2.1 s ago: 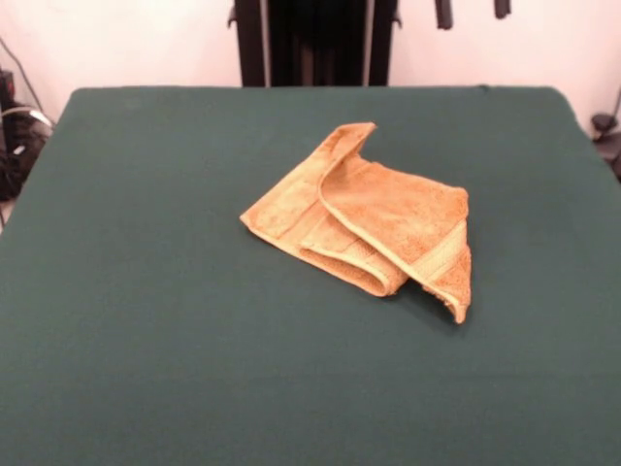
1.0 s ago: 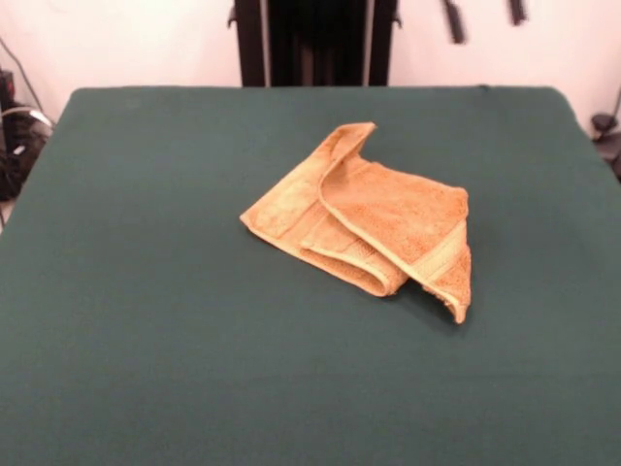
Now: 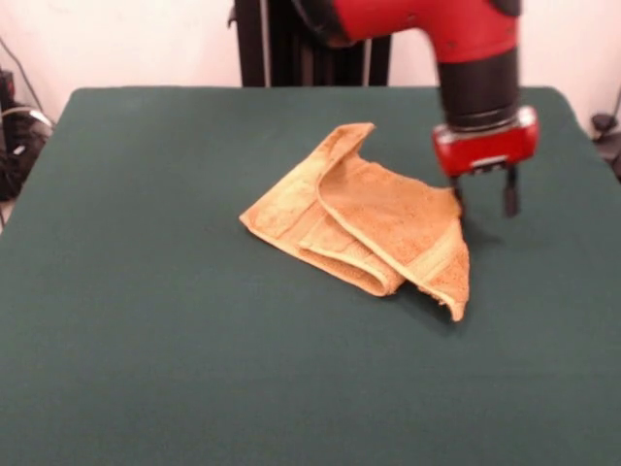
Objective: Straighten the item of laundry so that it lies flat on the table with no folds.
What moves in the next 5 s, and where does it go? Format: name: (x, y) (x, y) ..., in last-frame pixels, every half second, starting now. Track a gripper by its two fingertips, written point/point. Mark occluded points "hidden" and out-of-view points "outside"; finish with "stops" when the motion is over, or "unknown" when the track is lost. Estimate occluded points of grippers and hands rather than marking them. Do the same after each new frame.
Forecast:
orange towel: (367, 219) (358, 219) (351, 218) (342, 217) (339, 217) (353, 223) (360, 224) (364, 224) (364, 225) (372, 225) (395, 223)
gripper: (512, 216)/(476, 223) (482, 231)/(446, 236) (477, 229)/(440, 233) (404, 216)/(366, 219) (270, 222)/(234, 222) (293, 245)/(258, 246) (326, 247)/(290, 249) (392, 244)/(354, 247) (410, 251)/(373, 254) (419, 254)/(382, 258) (534, 206)/(494, 211)

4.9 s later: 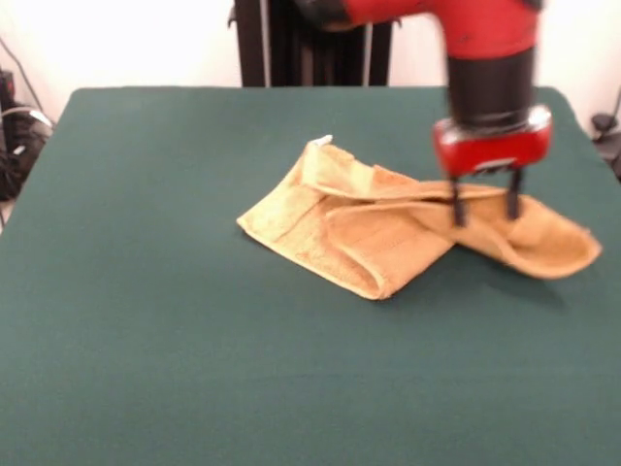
gripper: (492, 228)/(453, 232) (587, 140)/(545, 147) (535, 110)/(495, 117) (478, 192)/(438, 195) (458, 293)/(417, 293) (454, 295)/(413, 294) (450, 239)/(407, 239) (457, 222)/(414, 223) (511, 245)/(471, 247) (511, 264)/(473, 267) (492, 269)/(454, 271)

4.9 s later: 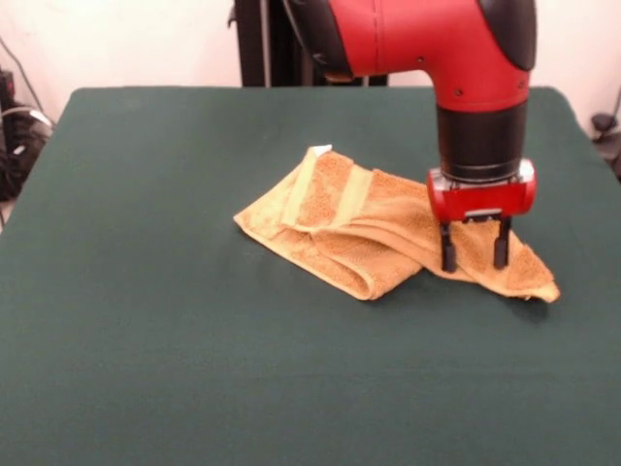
orange towel: (386, 228) (382, 227) (381, 227) (380, 227) (389, 224) (417, 214) (455, 197) (464, 184) (461, 168) (460, 139) (459, 121)
gripper: (495, 269)/(457, 271) (476, 267)/(438, 268) (459, 263)/(425, 265) (437, 264)/(437, 264) (451, 247)/(451, 247) (523, 176)/(523, 176) (574, 117)/(574, 117) (568, 98)/(568, 98) (536, 76)/(536, 76) (520, 43)/(520, 43) (512, 21)/(512, 21)

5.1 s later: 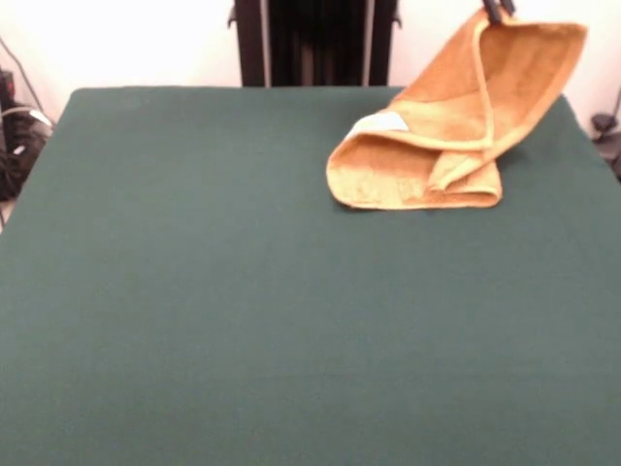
orange towel: (459, 117) (438, 116) (432, 116) (426, 115) (417, 113) (415, 113) (416, 110) (416, 110) (415, 116) stops
gripper: (506, 19)/(506, 19) (465, 16)/(465, 16) (454, 18)/(454, 18) (445, 19)/(445, 19) (426, 20)/(426, 20) (425, 18)/(425, 18) (430, 15)/(430, 15) (436, 9)/(424, 16) (445, 3)/(419, 20) (442, 6)/(416, 22) (409, 56)/(381, 68)

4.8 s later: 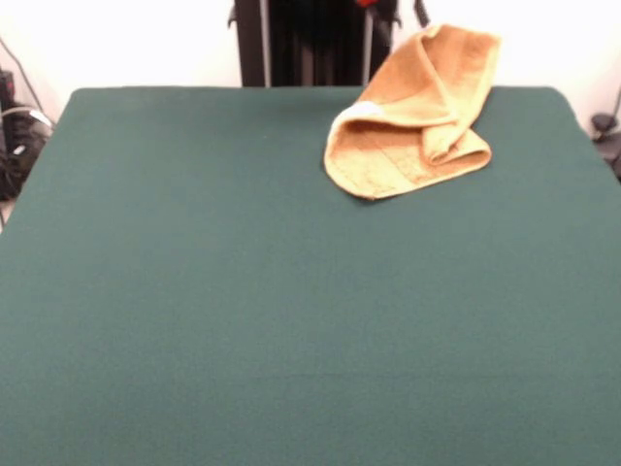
gripper: (425, 28)/(398, 42) (384, 101)/(356, 112) (378, 156)/(348, 166) (386, 173)/(357, 182) (386, 174)/(356, 183) (384, 175)/(355, 183) (384, 175)/(354, 184) (385, 172)/(355, 183) (384, 170)/(355, 181) (367, 156)/(337, 166) (328, 135)/(298, 143)

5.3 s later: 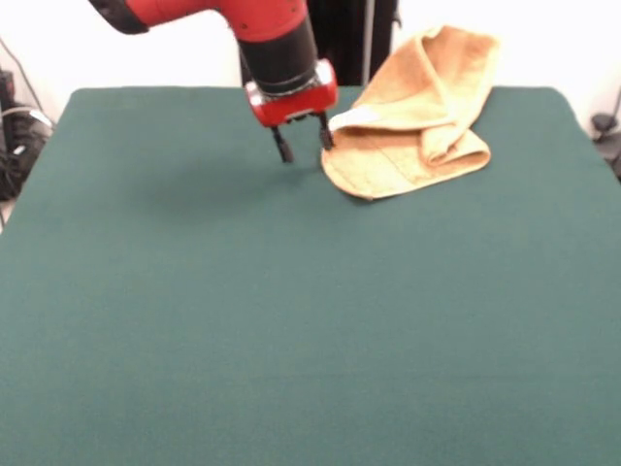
orange towel: (413, 117) (417, 116) (417, 116) (417, 116) (417, 116) (415, 116) (415, 116) (416, 117) (416, 117) (416, 119) (411, 131)
gripper: (331, 149)/(301, 158) (372, 162)/(343, 173) (370, 163)/(341, 174) (370, 164)/(341, 174) (370, 164)/(341, 175) (346, 173)/(346, 173) (347, 173)/(347, 173) (347, 176)/(347, 176) (348, 176)/(348, 176) (349, 177)/(349, 177) (363, 201)/(363, 201)

